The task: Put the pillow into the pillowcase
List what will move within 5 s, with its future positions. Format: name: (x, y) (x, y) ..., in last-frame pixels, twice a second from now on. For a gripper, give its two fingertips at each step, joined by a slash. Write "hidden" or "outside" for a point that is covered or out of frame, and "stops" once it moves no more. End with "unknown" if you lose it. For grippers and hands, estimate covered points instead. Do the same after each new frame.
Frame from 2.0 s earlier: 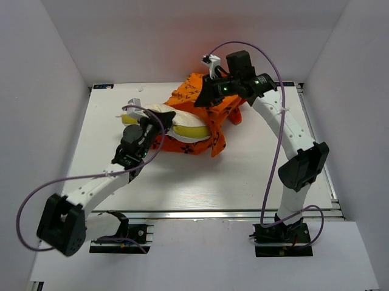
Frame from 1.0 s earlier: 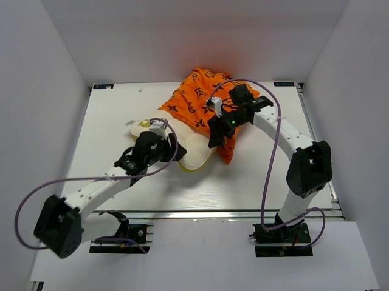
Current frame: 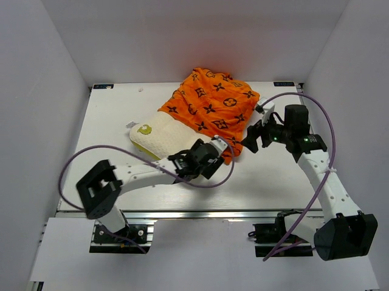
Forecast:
white pillow with yellow band: (184, 134) (187, 124) (190, 110) (200, 100) (201, 102) (190, 103) (184, 105) (182, 107) (178, 109) (164, 92) (185, 99)
orange patterned pillowcase: (210, 109) (213, 108) (217, 104) (225, 95) (226, 96) (224, 93) (220, 96) (208, 99) (192, 99) (173, 77) (174, 71)
robot's left gripper: (197, 155)/(210, 166) (202, 148)/(202, 148) (198, 89)/(198, 89) (206, 62)/(206, 62) (206, 67)/(206, 67) (197, 69)/(197, 69) (198, 65)/(198, 65) (206, 90)/(206, 90) (190, 78)/(190, 78) (168, 39)/(168, 39) (181, 29)/(181, 29)
robot's right gripper: (241, 142)/(254, 130) (244, 148)/(257, 136) (246, 139)/(261, 129) (240, 128)/(256, 124) (224, 104)/(239, 98) (223, 98)/(223, 98) (189, 82)/(189, 82) (165, 74)/(165, 74) (131, 100)/(131, 100) (132, 94)/(132, 94) (165, 95)/(165, 95)

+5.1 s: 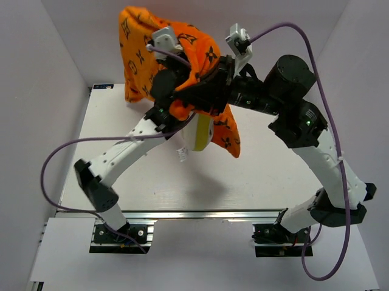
white pillow with yellow band: (188, 100) (188, 110) (194, 115) (193, 118) (193, 118) (192, 118) (188, 116) (178, 112) (169, 136) (168, 149) (168, 150)
orange patterned pillowcase: (174, 71) (168, 84) (170, 95) (163, 107) (163, 107) (163, 107) (160, 108) (154, 117) (144, 145) (142, 157) (142, 158)
robot's left gripper: (183, 35)/(183, 35) (184, 80)/(184, 80) (200, 90)/(215, 88) (194, 91)/(208, 94) (177, 136)/(191, 139) (185, 137)/(185, 137) (186, 131)/(186, 131) (206, 116)/(206, 116) (207, 129)/(209, 128) (191, 138)/(205, 135) (187, 121)/(205, 122)
robot's right gripper: (172, 94)/(172, 94) (230, 98)/(230, 98) (253, 108)/(259, 108) (249, 107)/(263, 97) (210, 125)/(223, 125) (209, 127)/(219, 128) (205, 128)/(205, 128) (190, 91)/(190, 91) (181, 128)/(182, 128) (214, 126)/(222, 125) (218, 124)/(227, 120)

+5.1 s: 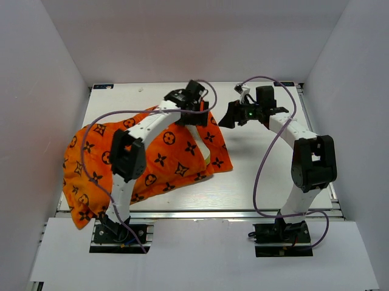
white pillow with yellow band: (168, 150) (161, 153) (146, 153) (140, 155) (138, 152) (135, 148) (136, 149) (136, 150) (136, 150) (137, 150) (143, 149)
orange patterned pillowcase: (142, 158) (137, 159) (127, 162) (121, 166) (118, 165) (115, 164) (116, 164) (116, 165) (116, 165) (119, 165) (126, 162)
robot's left gripper: (185, 125)/(203, 126) (177, 145)/(178, 145) (162, 136)/(162, 136) (154, 141)/(154, 141) (153, 135)/(154, 135) (145, 130)/(146, 129) (146, 131)/(146, 131) (146, 132)/(146, 132) (146, 132)/(146, 132) (146, 131)/(146, 131) (152, 136)/(152, 136)
robot's right gripper: (219, 124)/(227, 120) (218, 126)/(227, 122) (192, 134)/(198, 126) (178, 134)/(184, 128) (171, 140)/(175, 135) (165, 140)/(169, 137) (155, 136)/(159, 134) (160, 133)/(165, 129) (161, 133)/(165, 130) (161, 131)/(161, 131) (182, 120)/(182, 120)

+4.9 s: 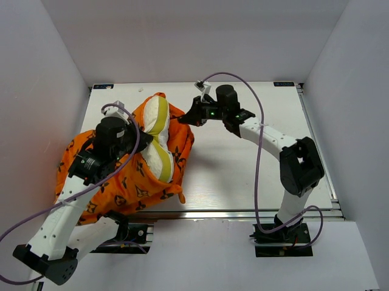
white pillow with yellow band: (140, 150) (152, 143) (163, 139) (175, 143) (180, 148) (178, 145) (175, 143) (171, 140) (170, 142) (175, 141) (179, 143)
orange patterned pillowcase: (123, 164) (138, 155) (149, 150) (152, 151) (154, 152) (151, 151) (149, 151) (146, 149) (145, 150) (156, 148) (155, 148)
robot's left gripper: (150, 137)/(150, 136) (152, 135)/(152, 135) (154, 132)/(155, 132) (187, 140)/(187, 140) (195, 145)/(195, 145) (188, 133)/(188, 133) (188, 132)/(188, 132) (181, 128)/(181, 128) (179, 132)/(179, 132) (183, 135)/(183, 135) (198, 149)/(198, 149)
robot's right gripper: (181, 120)/(181, 120) (208, 114)/(208, 114) (226, 123)/(226, 123) (221, 137)/(221, 137) (224, 131)/(232, 119) (221, 147)/(226, 133) (205, 147)/(208, 132) (203, 141)/(203, 137) (207, 131)/(207, 131) (225, 119)/(225, 119) (224, 105)/(224, 105)

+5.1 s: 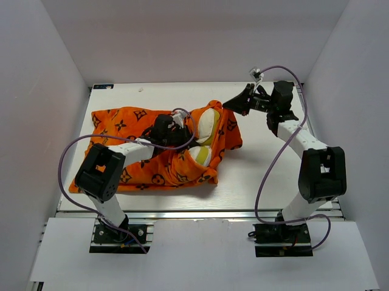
white pillow with yellow band: (179, 144) (181, 149) (186, 152) (184, 152) (182, 153) (182, 152) (181, 149) (181, 147) (180, 151) stops
robot's left gripper: (199, 149)/(199, 149) (203, 155)/(203, 155) (209, 162)/(209, 162) (207, 159)/(207, 159) (206, 159)/(206, 159) (206, 159)/(206, 159) (205, 159)/(205, 159) (206, 156)/(206, 156) (196, 133)/(203, 132) (196, 131)/(200, 131) (205, 180)/(208, 181)
robot's right gripper: (223, 103)/(223, 103) (223, 88)/(223, 88) (229, 69)/(231, 66) (219, 144)/(232, 135) (224, 146)/(234, 144) (224, 130)/(224, 130) (217, 111)/(217, 111) (218, 100)/(218, 100) (229, 109)/(238, 97) (217, 158)/(229, 153) (213, 167)/(222, 166)

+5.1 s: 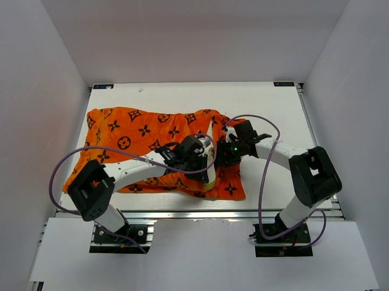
white pillow with yellow band: (180, 151) (181, 144) (182, 137) (179, 133) (177, 133) (172, 137) (170, 139) (170, 140) (170, 139) (163, 134) (153, 142)
orange patterned pillowcase: (157, 152) (157, 147) (157, 141) (155, 139) (154, 139) (152, 141) (151, 142) (151, 142) (151, 142) (145, 139) (140, 143)
robot's left gripper: (204, 180)/(207, 180) (209, 168)/(210, 168) (210, 160)/(210, 160) (206, 147)/(206, 147) (203, 146)/(203, 146) (186, 144)/(198, 132) (168, 128)/(183, 119) (194, 128)/(205, 123) (205, 134)/(205, 134) (190, 106)/(190, 106) (183, 148)/(192, 147)
robot's right gripper: (213, 166)/(221, 166) (219, 156)/(219, 156) (216, 151)/(216, 151) (217, 151)/(217, 151) (214, 145)/(214, 145) (206, 141)/(206, 140) (222, 154)/(231, 147) (228, 134)/(238, 124) (227, 129)/(239, 120) (227, 126)/(238, 118) (219, 116)/(231, 107)

